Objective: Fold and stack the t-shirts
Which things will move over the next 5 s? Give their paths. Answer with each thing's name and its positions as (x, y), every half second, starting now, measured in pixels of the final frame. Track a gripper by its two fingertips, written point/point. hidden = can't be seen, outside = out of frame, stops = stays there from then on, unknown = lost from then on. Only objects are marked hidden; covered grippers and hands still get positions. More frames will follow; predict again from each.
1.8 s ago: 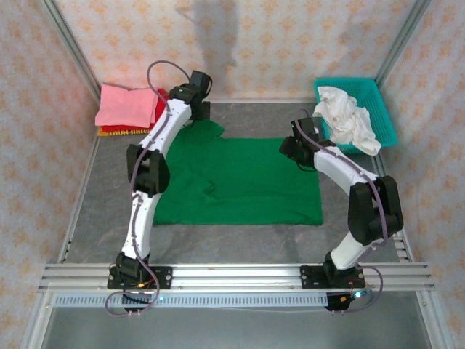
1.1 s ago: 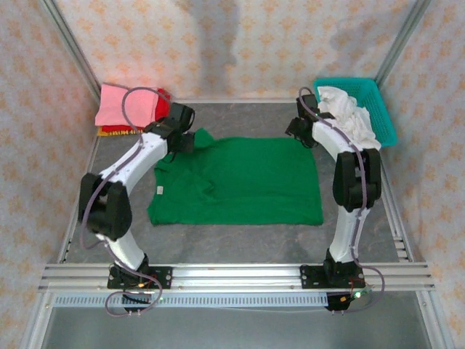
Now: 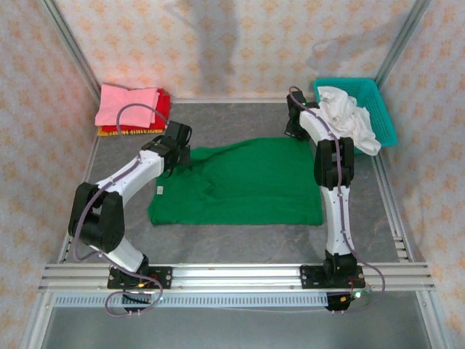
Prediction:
robot's left gripper: (176, 154)/(176, 154) (177, 126)/(177, 126) (178, 114)/(178, 114) (175, 112)/(175, 112) (173, 111)/(173, 111) (174, 115)/(174, 115) (166, 122)/(166, 122) (162, 135)/(162, 135) (158, 152)/(158, 152) (151, 168)/(162, 168) (163, 159)/(178, 159)
robot's right gripper: (299, 137)/(300, 137) (304, 126)/(305, 127) (298, 129)/(310, 134) (296, 135)/(305, 139) (298, 135)/(298, 135) (302, 137)/(302, 137) (305, 132)/(305, 132) (310, 136)/(310, 136) (312, 147)/(312, 147) (311, 159)/(318, 163) (301, 156)/(310, 160)

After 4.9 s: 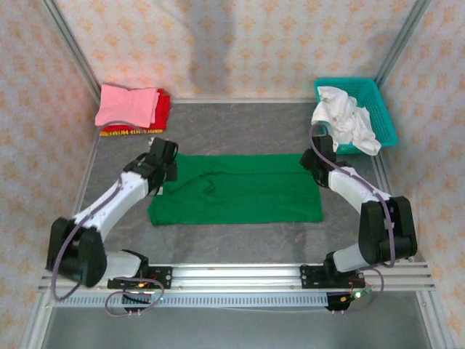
robot's left gripper: (157, 169)/(169, 169) (174, 156)/(189, 157) (179, 170)/(189, 170) (184, 165)/(184, 165) (173, 169)/(185, 169) (180, 172)/(180, 172) (180, 167)/(180, 167) (179, 179)/(181, 179) (177, 184)/(184, 184) (161, 173)/(173, 171) (164, 181)/(177, 178)
robot's right gripper: (307, 158)/(317, 163) (278, 171)/(288, 173) (277, 168)/(287, 171) stops

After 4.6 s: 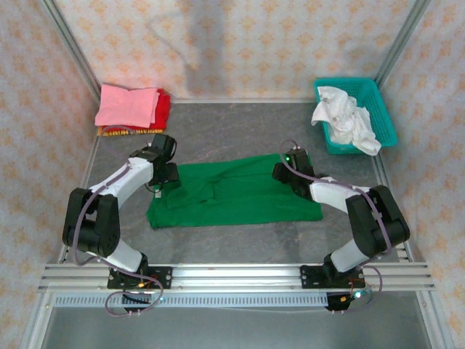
robot's left gripper: (158, 178)/(172, 176) (168, 179)/(175, 178) (168, 158)/(168, 158) (156, 156)/(167, 154) (166, 173)/(177, 172) (200, 179)/(212, 183) (200, 179)/(201, 179) (196, 175)/(196, 175) (193, 175)/(205, 179) (168, 166)/(178, 164) (160, 179)/(169, 176)
robot's right gripper: (278, 170)/(289, 173) (276, 167)/(288, 170) (282, 165)/(293, 169) (283, 165)/(294, 170) (284, 165)/(295, 170) (282, 168)/(293, 173) (281, 168)/(293, 173) (281, 168)/(293, 173) (281, 168)/(292, 173) (284, 154)/(290, 157) (295, 160)/(301, 162)

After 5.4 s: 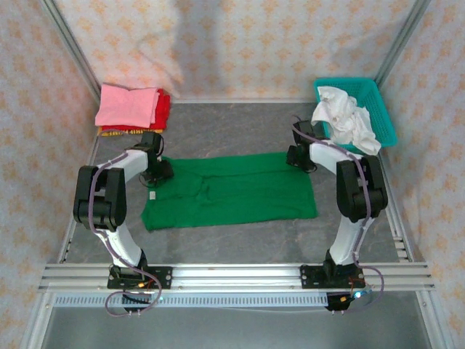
robot's right gripper: (292, 161)/(301, 163) (282, 151)/(291, 149) (280, 172)/(288, 165) (284, 166)/(286, 164) (287, 161)/(287, 161) (287, 172)/(295, 163) (290, 167)/(292, 164) (293, 166)/(296, 162) (293, 158)/(294, 157) (296, 158)/(296, 158) (301, 161)/(301, 161)

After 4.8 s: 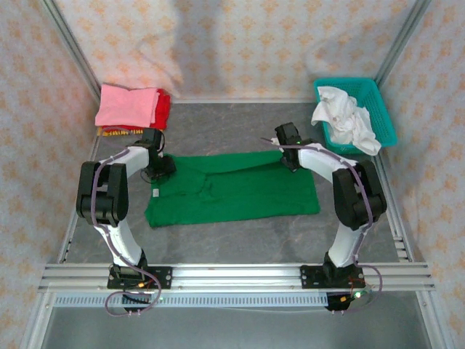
green t-shirt: (232, 188) (232, 188) (232, 188) (232, 188) (233, 185) (222, 185) (221, 185) (221, 185) (229, 181) (236, 177) (237, 178)
robot's left gripper: (162, 174)/(171, 171) (162, 174)/(171, 170) (162, 174)/(171, 170) (162, 174)/(172, 170) (169, 165)/(178, 162) (179, 137)/(188, 134) (162, 135)/(173, 130) (163, 173)/(172, 168) (166, 163)/(174, 159) (197, 129)/(205, 127) (194, 138)/(205, 136)
robot's right gripper: (299, 157)/(299, 157) (301, 169)/(301, 169) (293, 168)/(304, 160) (289, 163)/(289, 163) (293, 172)/(293, 172) (276, 203)/(276, 203) (260, 160)/(263, 161) (244, 163)/(244, 163) (251, 162)/(251, 162) (267, 168)/(268, 168) (259, 162)/(263, 165)

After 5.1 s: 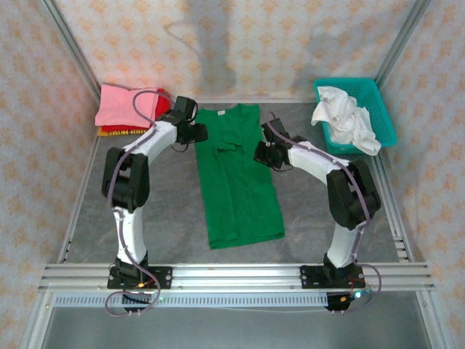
green t-shirt: (237, 178) (236, 177) (237, 166) (235, 161) (235, 161) (235, 161) (235, 161) (234, 161) (233, 162) (232, 164) (231, 165)
robot's left gripper: (192, 138)/(203, 136) (202, 143)/(212, 141) (213, 123)/(222, 121) (203, 118)/(214, 114) (186, 158)/(198, 154) (194, 205)/(203, 202) (201, 214)/(209, 212) (202, 214)/(202, 214) (201, 214)/(201, 214) (200, 214)/(200, 214) (194, 218)/(194, 218)
robot's right gripper: (258, 158)/(261, 159) (253, 142)/(253, 142) (252, 133)/(252, 133) (250, 127)/(255, 129) (262, 168)/(273, 171) (264, 192)/(275, 197) (265, 196)/(275, 201) (261, 202)/(271, 206) (265, 204)/(274, 208) (262, 208)/(267, 211) (266, 214)/(266, 214)

